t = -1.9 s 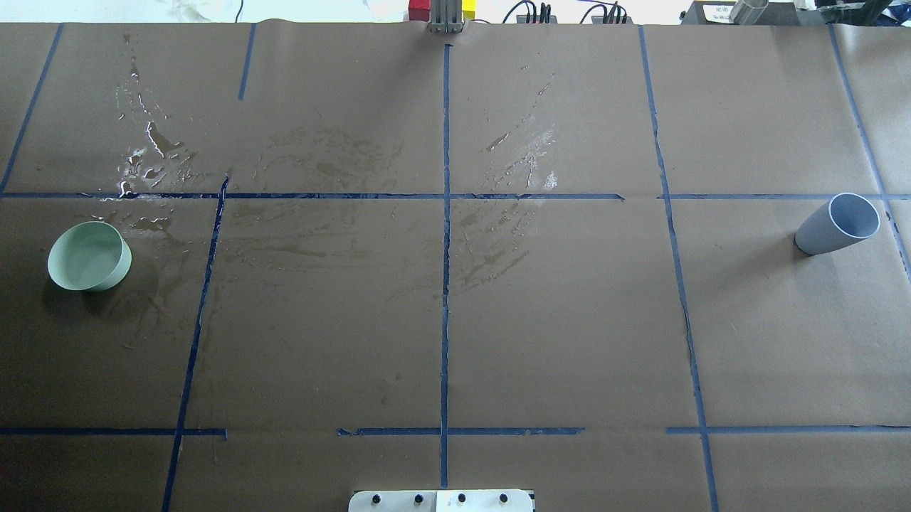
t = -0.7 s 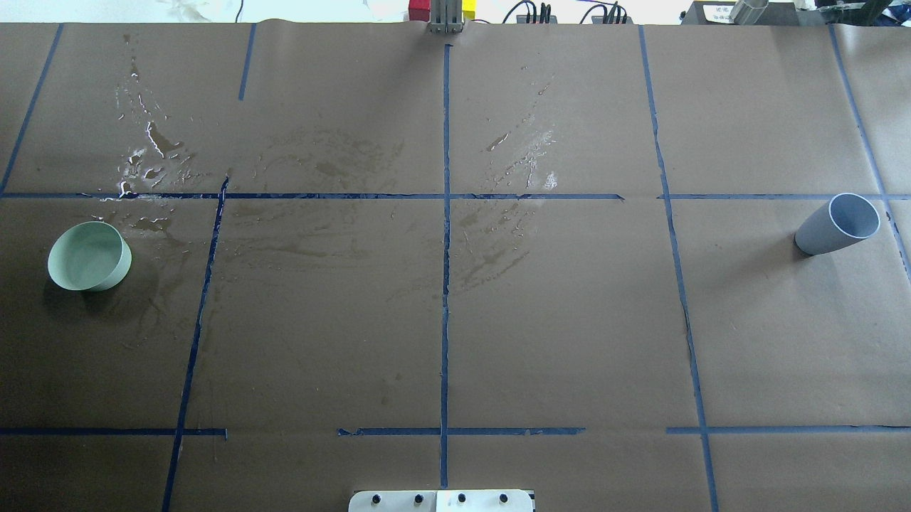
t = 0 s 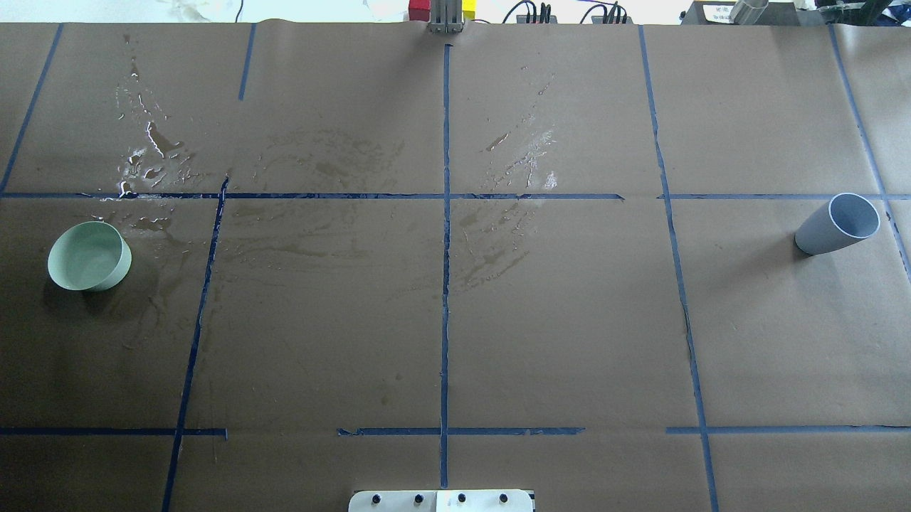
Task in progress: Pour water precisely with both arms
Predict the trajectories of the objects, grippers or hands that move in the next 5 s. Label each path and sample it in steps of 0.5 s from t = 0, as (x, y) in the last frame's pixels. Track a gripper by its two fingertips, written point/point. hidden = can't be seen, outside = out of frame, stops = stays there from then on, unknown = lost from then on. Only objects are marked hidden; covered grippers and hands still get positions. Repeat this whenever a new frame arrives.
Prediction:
light green bowl: (90, 256) (90, 256) (90, 256) (99, 256) (114, 255) (160, 229) (245, 199) (361, 208) (403, 224) (436, 240) (438, 252)
robot's left gripper: outside outside/(41, 239) (19, 265)/(69, 258) (46, 267)/(65, 265) (69, 268)/(71, 268) (123, 236)/(124, 236) (209, 203)/(210, 203) (341, 221)/(343, 220) (390, 230)/(392, 230) (403, 255)/(404, 255) (397, 263)/(413, 259)

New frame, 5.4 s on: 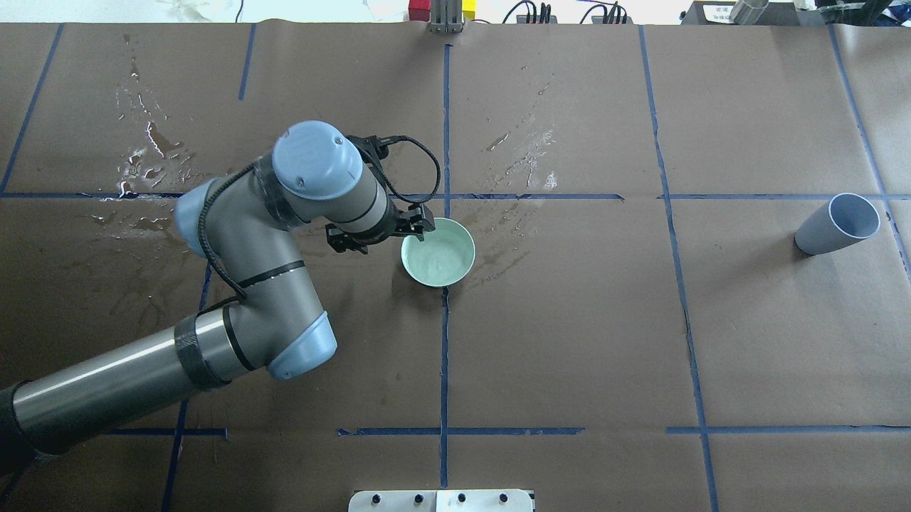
robot's left gripper: (368, 249)/(415, 239) (287, 219)/(346, 215) (263, 219)/(323, 216) stops
robot's right gripper: outside outside outside (894, 214)/outside (874, 233)/outside (857, 237)/outside (840, 248)/(893, 244) (824, 256)/(877, 250) (817, 248)/(870, 242) (809, 235)/(862, 230) (804, 232)/(857, 228)

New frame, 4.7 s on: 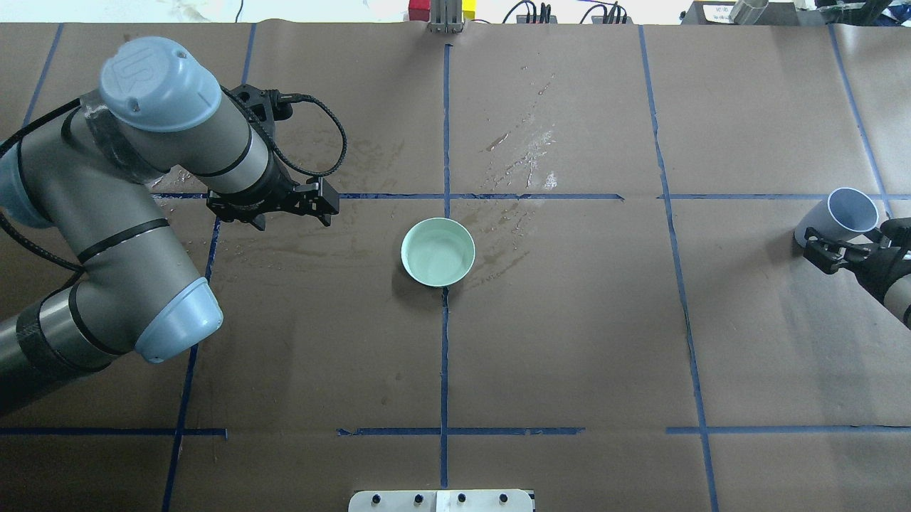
tall blue cup: (837, 219) (837, 218) (837, 218) (837, 215) (835, 211) (822, 200) (792, 182) (751, 164) (653, 131) (562, 151) (514, 178)
robot's right gripper: (807, 234)/(860, 229) (800, 230)/(854, 226) (795, 228)/(848, 224) (795, 225)/(848, 220) (795, 219)/(838, 216) (784, 209)/(826, 205) (744, 191)/(787, 180) (688, 169)/(730, 153) (621, 152)/(663, 131) (541, 170)/(582, 145) (506, 196)/(539, 168)

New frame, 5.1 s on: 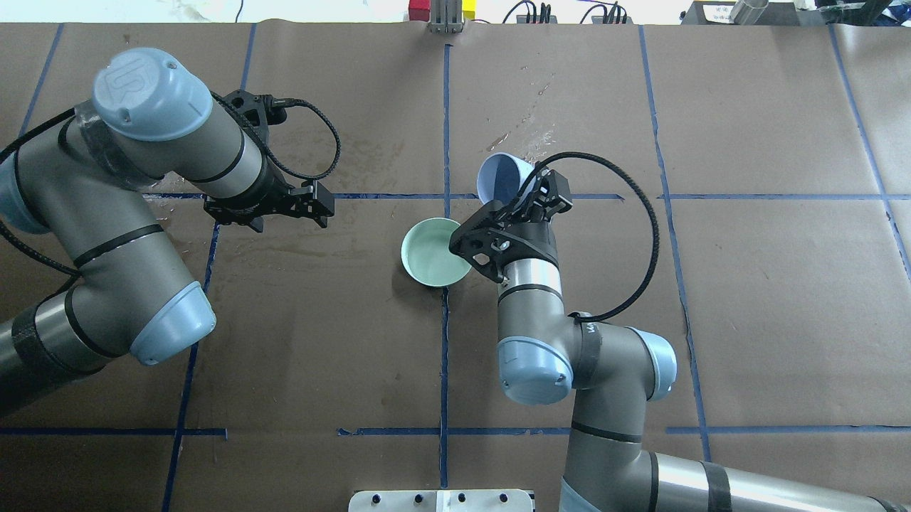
tall blue cup: (510, 181) (490, 196) (488, 198) (485, 199) (487, 200) (487, 199) (487, 199) (487, 199) (484, 198) (481, 195) (498, 182)
robot's right gripper: (504, 198)/(535, 170) (486, 205)/(507, 177) (487, 203)/(494, 173) (489, 207)/(492, 177) (491, 208)/(492, 178) (492, 207)/(492, 177) (492, 207)/(491, 177) (492, 207)/(492, 177) (491, 206)/(491, 176) (477, 203)/(492, 173) (472, 198)/(511, 177)

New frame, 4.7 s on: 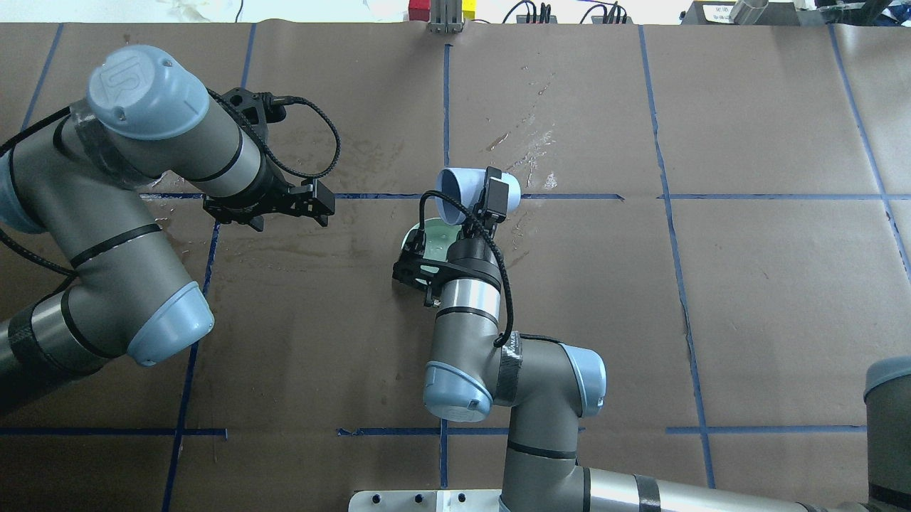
tall blue cup: (478, 193) (514, 172) (576, 161) (691, 176) (773, 201) (802, 217) (815, 220) (815, 220) (813, 222) stops
robot's right gripper: (473, 204)/(500, 177) (478, 189)/(522, 175) (538, 176)/(584, 173) (658, 188)/(703, 186) (735, 214)/(778, 211) (768, 229)/(810, 224) (779, 226)/(823, 221) (777, 224)/(829, 219) (781, 221)/(833, 217) (787, 239)/(837, 234) (808, 264)/(855, 256)

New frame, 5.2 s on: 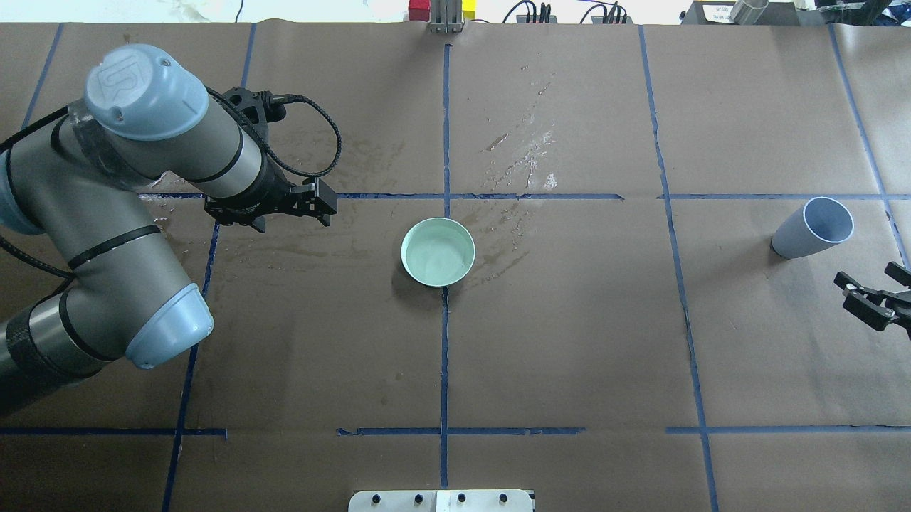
robot's left gripper: (265, 226)/(324, 220) (269, 229)/(328, 223) (275, 232)/(334, 226) (279, 231)/(338, 225) (287, 231)/(346, 225) (313, 223)/(370, 216) (338, 236)/(392, 226) (371, 256)/(419, 243) (381, 258)/(419, 247) (389, 258)/(418, 249) (396, 264)/(419, 258)
robot's right gripper: (834, 276)/(882, 267) (892, 280)/outside outside outside outside outside outside outside outside outside outside

